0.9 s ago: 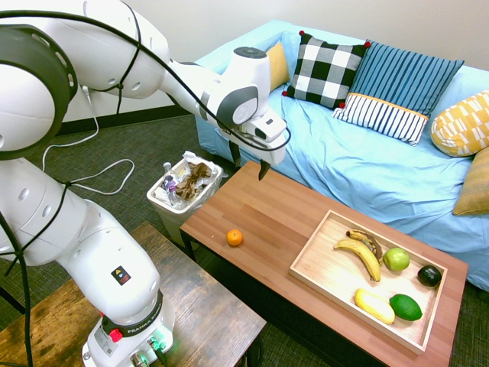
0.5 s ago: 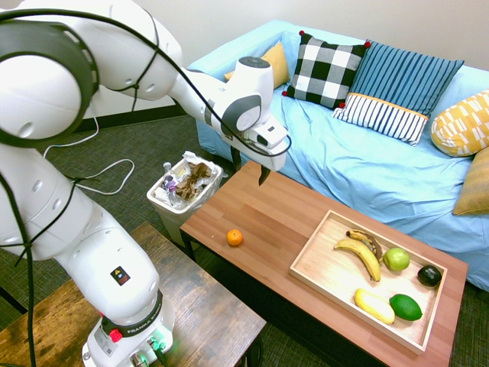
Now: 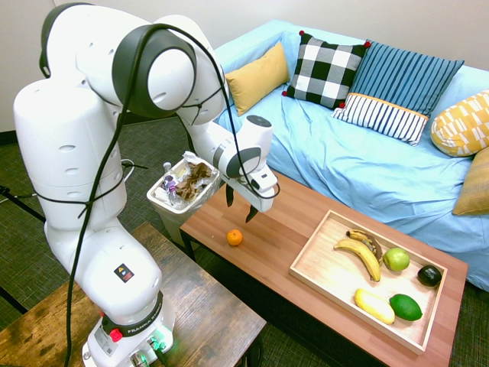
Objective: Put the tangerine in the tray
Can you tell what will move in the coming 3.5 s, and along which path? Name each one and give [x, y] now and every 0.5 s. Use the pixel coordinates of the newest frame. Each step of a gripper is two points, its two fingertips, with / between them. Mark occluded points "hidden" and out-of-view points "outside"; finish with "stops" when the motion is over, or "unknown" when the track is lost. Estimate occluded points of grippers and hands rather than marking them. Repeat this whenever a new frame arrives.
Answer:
orange tangerine: [235, 237] [235, 237] [235, 237] [236, 239] [265, 219] [309, 220] [338, 246] [337, 257]
gripper: [249, 217]/[233, 203] [240, 240]/[226, 225] [242, 244]/[229, 229] [241, 243]/[231, 232] [261, 223]/[254, 216] [313, 224]/[308, 216] [340, 249]/[336, 239] [339, 262]/[335, 252]

